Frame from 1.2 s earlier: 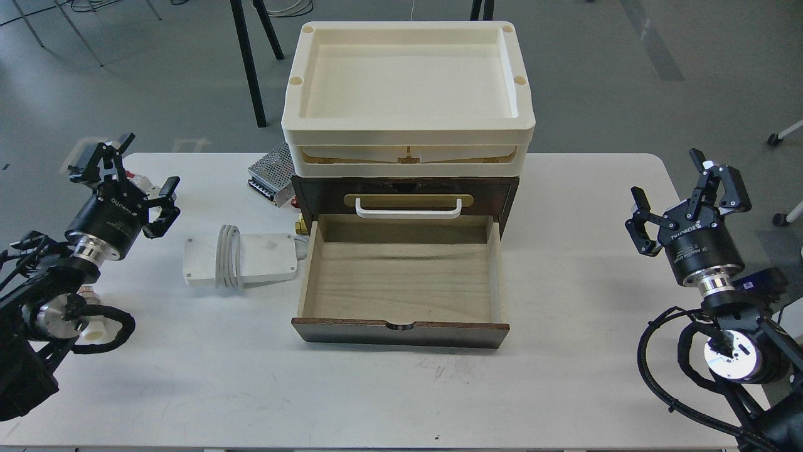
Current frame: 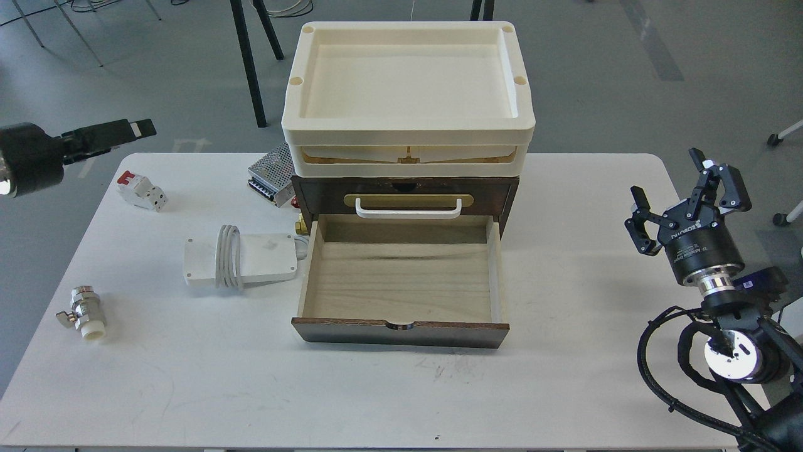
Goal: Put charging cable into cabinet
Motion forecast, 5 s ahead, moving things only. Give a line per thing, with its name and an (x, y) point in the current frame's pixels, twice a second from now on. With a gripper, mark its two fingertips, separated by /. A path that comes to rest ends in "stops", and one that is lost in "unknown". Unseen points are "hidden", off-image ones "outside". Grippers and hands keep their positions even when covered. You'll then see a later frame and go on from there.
white power strip with wrapped cable: (241, 259) (241, 259) (241, 259) (241, 259) (243, 259) (220, 242) (135, 161) (25, 48) hidden (459, 167) (434, 221)
robot's left gripper: (141, 132)/(108, 149) (206, 262)/(167, 252) (217, 258)/(179, 249) (234, 267)/(198, 260) (235, 272)/(216, 266) (224, 267)/(223, 266) (118, 192)/(117, 192) outside outside (425, 117)/(424, 116) (400, 224)/(399, 223)

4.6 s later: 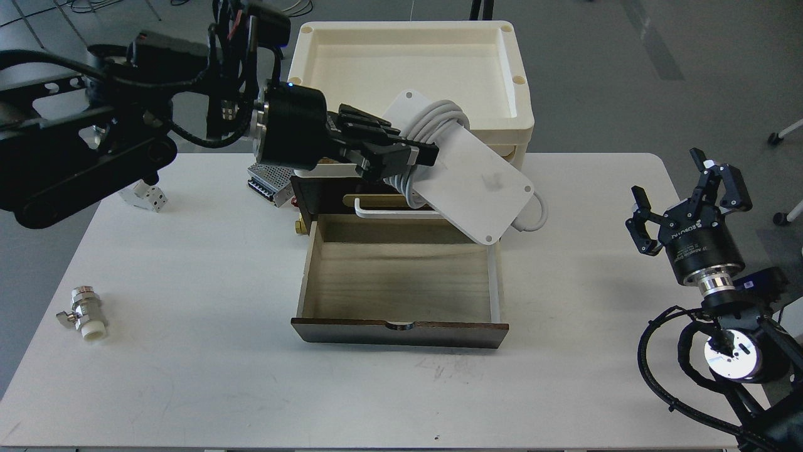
white power strip with wrapped cable: (459, 167) (423, 243) (403, 272) (418, 256) (415, 254) (406, 257) (398, 268) (405, 285) (410, 286) (413, 283) (414, 281)
robot's left gripper: (422, 165)/(421, 164) (394, 241)/(393, 240) (379, 271)/(377, 270) (390, 258)/(388, 257) (389, 255)/(388, 254) (380, 256)/(378, 256) (376, 269)/(374, 269) (383, 278)/(363, 275) (378, 266)/(355, 266) (315, 241)/(293, 245) (177, 159)/(177, 197)

